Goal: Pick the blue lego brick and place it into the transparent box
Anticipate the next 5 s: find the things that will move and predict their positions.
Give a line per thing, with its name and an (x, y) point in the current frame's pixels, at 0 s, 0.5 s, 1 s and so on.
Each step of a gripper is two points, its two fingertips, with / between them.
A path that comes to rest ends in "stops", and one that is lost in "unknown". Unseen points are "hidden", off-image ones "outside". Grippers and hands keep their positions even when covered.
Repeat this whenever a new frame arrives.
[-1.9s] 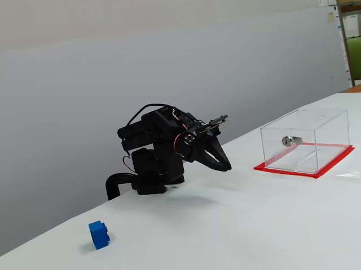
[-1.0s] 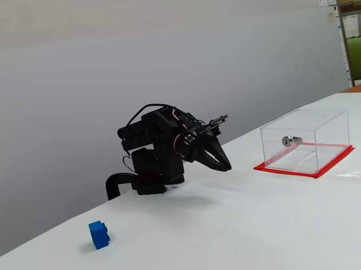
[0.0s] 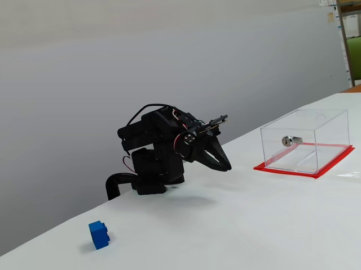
gripper: (227, 181)/(227, 181) (227, 181)/(227, 181) (227, 181)/(227, 181) (227, 181)/(227, 181) (227, 181)/(227, 181) (227, 181)/(227, 181) (235, 167)/(235, 167) (241, 135)/(241, 135) (265, 117)/(265, 117) (248, 130)/(248, 130) (169, 154)/(169, 154)

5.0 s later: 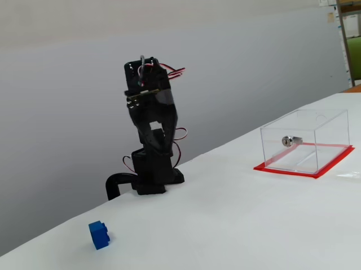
gripper: (169, 154)/(169, 154) (111, 177)/(111, 177) (93, 188)/(93, 188) (97, 198)/(97, 198) (94, 210)/(87, 209) (104, 211)/(93, 211) (102, 219)/(88, 218) (103, 228)/(89, 226) (106, 232)/(92, 230) (110, 238)/(96, 235) (102, 238)/(88, 234)

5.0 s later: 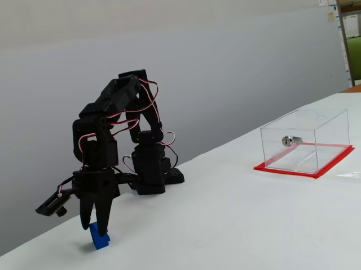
blue lego brick: (99, 235) (99, 235) (99, 235) (100, 237) (101, 237) (101, 218) (102, 169) (115, 120) (172, 69) (219, 51) (263, 63)
gripper: (102, 238)/(88, 234) (101, 238)/(89, 234) (101, 238)/(90, 234) (103, 241)/(96, 237) (103, 241)/(97, 238) (98, 238)/(91, 236) (92, 181)/(82, 184) (133, 110)/(120, 117) (192, 57)/(180, 65) (232, 45)/(223, 53) (270, 60)/(268, 63)

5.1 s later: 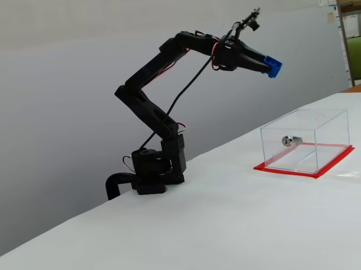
blue lego brick: (271, 67) (286, 81) (296, 102) (303, 152) (324, 152) stops
gripper: (275, 64)/(274, 67) (286, 79)/(288, 81) (295, 90)/(298, 92) (296, 90)/(301, 93) (296, 90)/(301, 93) (296, 90)/(298, 91) (292, 79)/(292, 79) (254, 82)/(253, 82) (224, 104)/(222, 105) (224, 148)/(223, 149) (224, 181)/(223, 182)

